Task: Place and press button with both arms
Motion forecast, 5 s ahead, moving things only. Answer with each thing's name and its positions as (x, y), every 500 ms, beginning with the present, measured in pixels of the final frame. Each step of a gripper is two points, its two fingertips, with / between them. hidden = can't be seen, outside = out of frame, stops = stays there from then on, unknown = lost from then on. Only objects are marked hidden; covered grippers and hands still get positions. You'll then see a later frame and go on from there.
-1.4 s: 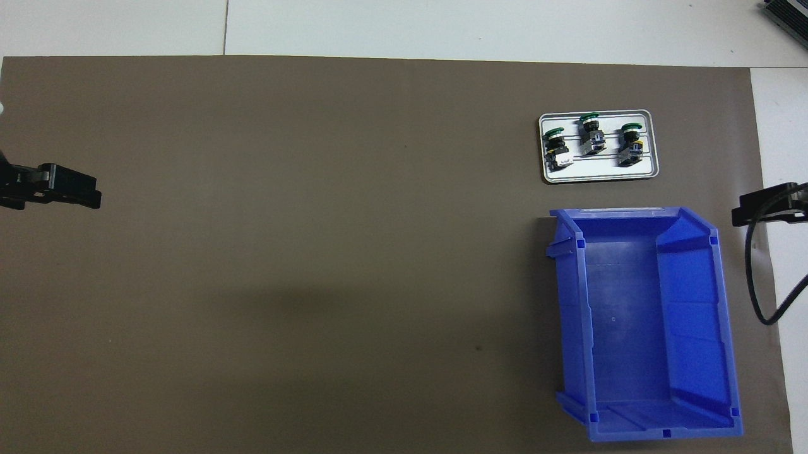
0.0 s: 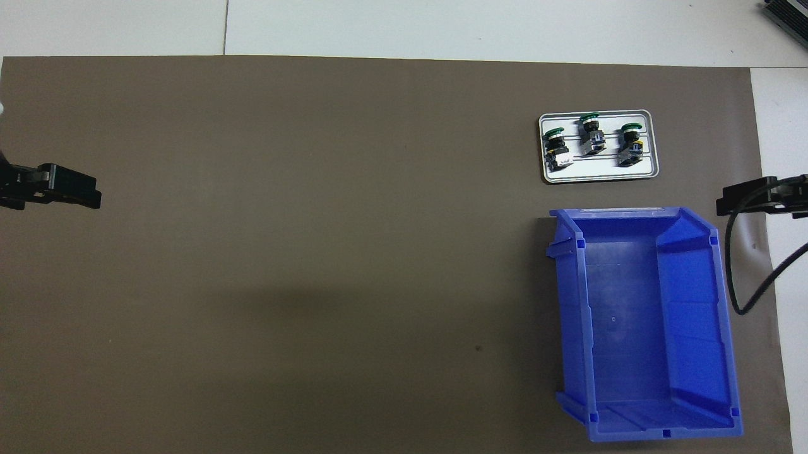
green-capped push button: (591, 134) (591, 134) (591, 134) (591, 134) (593, 126) (598, 108) hidden (385, 232) (370, 247) (363, 255) (362, 256)
robot's right gripper: (773, 187)/(705, 185) (652, 116)/(603, 116) (627, 120)/(584, 126) (617, 132)/(581, 140) (597, 135)/(583, 138) (610, 109)/(594, 107) (533, 129)/(521, 115) (407, 216)/(403, 199) (363, 255)/(362, 240) (361, 260)/(361, 245) (365, 259)/(359, 213)

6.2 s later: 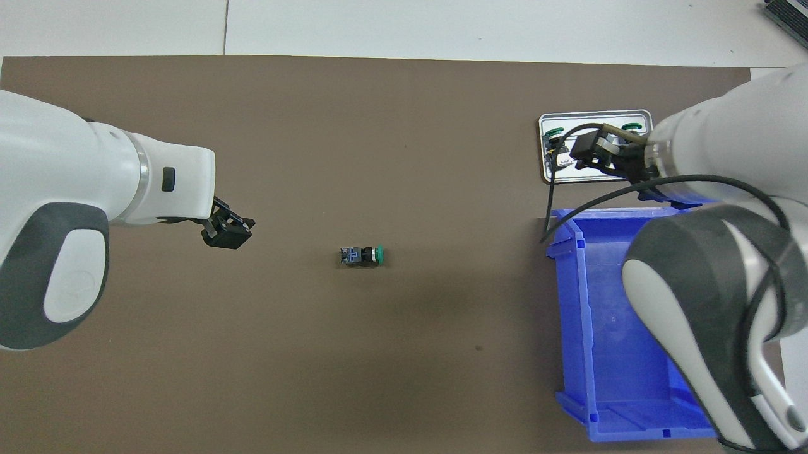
green-capped push button: (362, 256) (362, 256) (362, 256) hidden hidden hidden hidden (294, 213) (272, 216) (262, 237) (260, 261)
robot's left gripper: (251, 225)/(218, 177) (304, 239)/(286, 191) (346, 247)/(333, 203) (375, 263)/(364, 224) (386, 268)/(375, 233) (375, 250)/(372, 234) (353, 224)/(348, 208) (317, 218)/(310, 202) (275, 217)/(269, 202) (271, 238)/(264, 222) (263, 267)/(257, 251)
robot's right gripper: (673, 193)/(612, 170) (794, 246)/(721, 235) outside/(774, 260) (803, 241)/(729, 231) (798, 234)/(724, 225) (787, 227)/(714, 219) stops

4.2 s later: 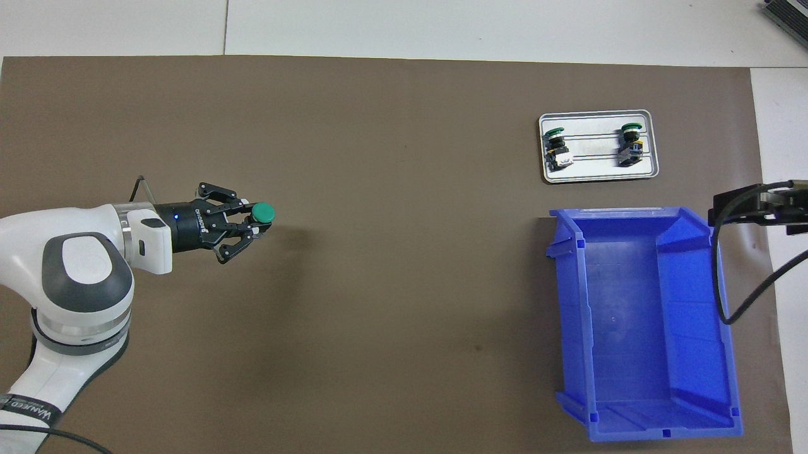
green-capped push button: (260, 218) (262, 249) (259, 269) (262, 275) (257, 276) (254, 278) (256, 275) (258, 269) stops
robot's left gripper: (264, 223)/(258, 207) (270, 251)/(264, 235) (262, 273)/(256, 257) (266, 280)/(260, 264) (266, 290)/(255, 259) (245, 298)/(236, 268) (238, 289)/(229, 259) (236, 280)/(228, 251) (204, 267)/(198, 237) (179, 249)/(169, 221) (168, 231)/(151, 205)

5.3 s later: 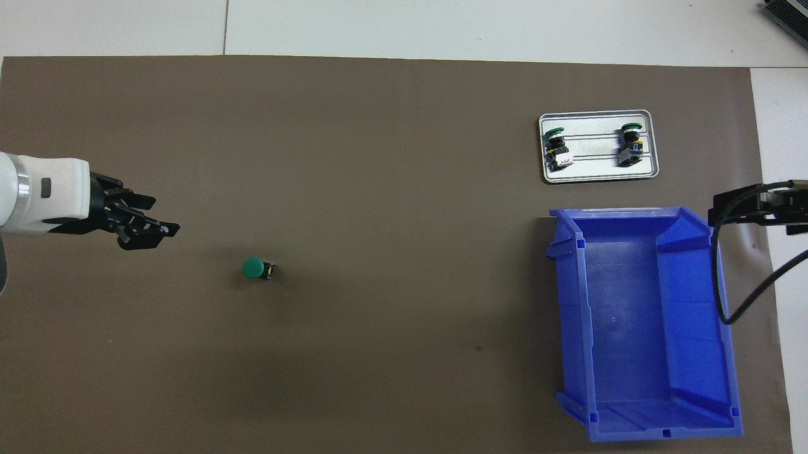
robot's left gripper: (177, 227)/(150, 203) (220, 233)/(169, 218) (224, 252)/(218, 252) (249, 266)/(249, 266) (253, 264)/(252, 264) (252, 265)/(252, 265) (253, 265)/(252, 264) (255, 255)/(234, 251) (179, 222)/(118, 215) (117, 199)/(46, 193) (91, 194)/(16, 188)

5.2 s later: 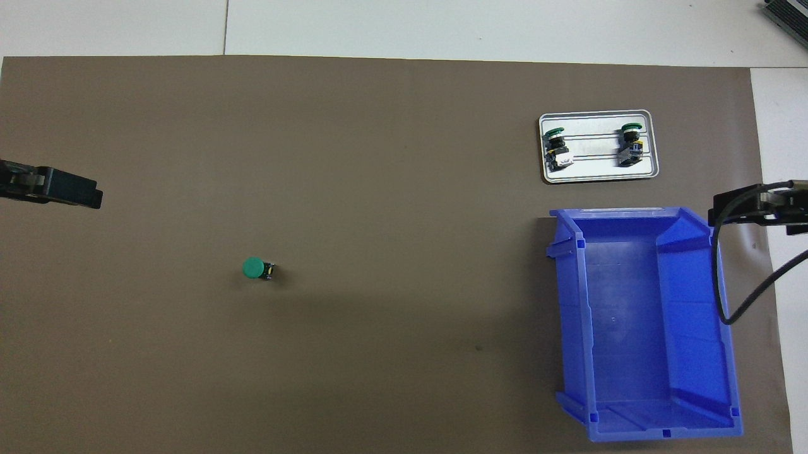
robot's left gripper: (91, 198)/(16, 191) (91, 207)/(18, 201) (79, 208)/(5, 204) stops
robot's right gripper: (789, 226)/(716, 218) (789, 226)/(716, 218) (789, 226)/(716, 218) (789, 226)/(716, 218) (789, 226)/(716, 218) (789, 226)/(716, 218) (789, 226)/(716, 218) (789, 226)/(716, 218) (789, 226)/(716, 218) (789, 226)/(716, 218) (678, 221)/(607, 217)

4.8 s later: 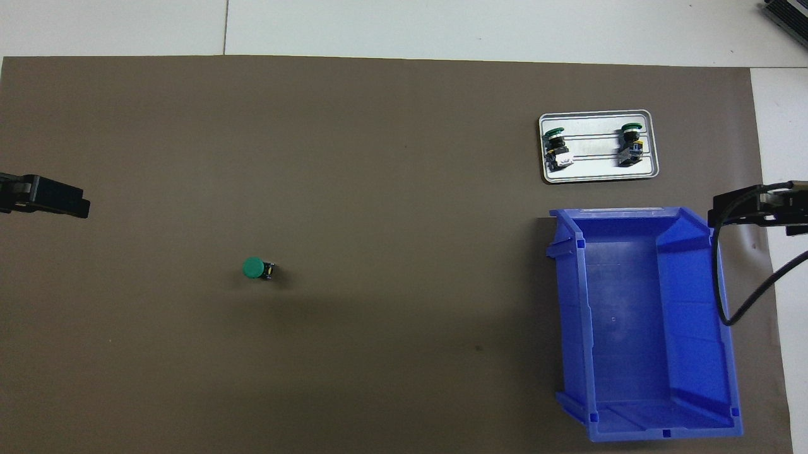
green-capped push button: (259, 269) (259, 269) (259, 269) hidden (259, 269) hidden hidden hidden (472, 188) (594, 193) (675, 218)
robot's right gripper: (758, 223)/(685, 219) (523, 229)/(459, 221) (350, 260)/(297, 249) (289, 275)/(239, 265) (285, 276)/(237, 268) (284, 274)/(240, 268) (274, 269)/(253, 266) (274, 252)/(251, 249) (405, 195)/(378, 190) (623, 206)/(595, 205) (668, 239)/(645, 242)

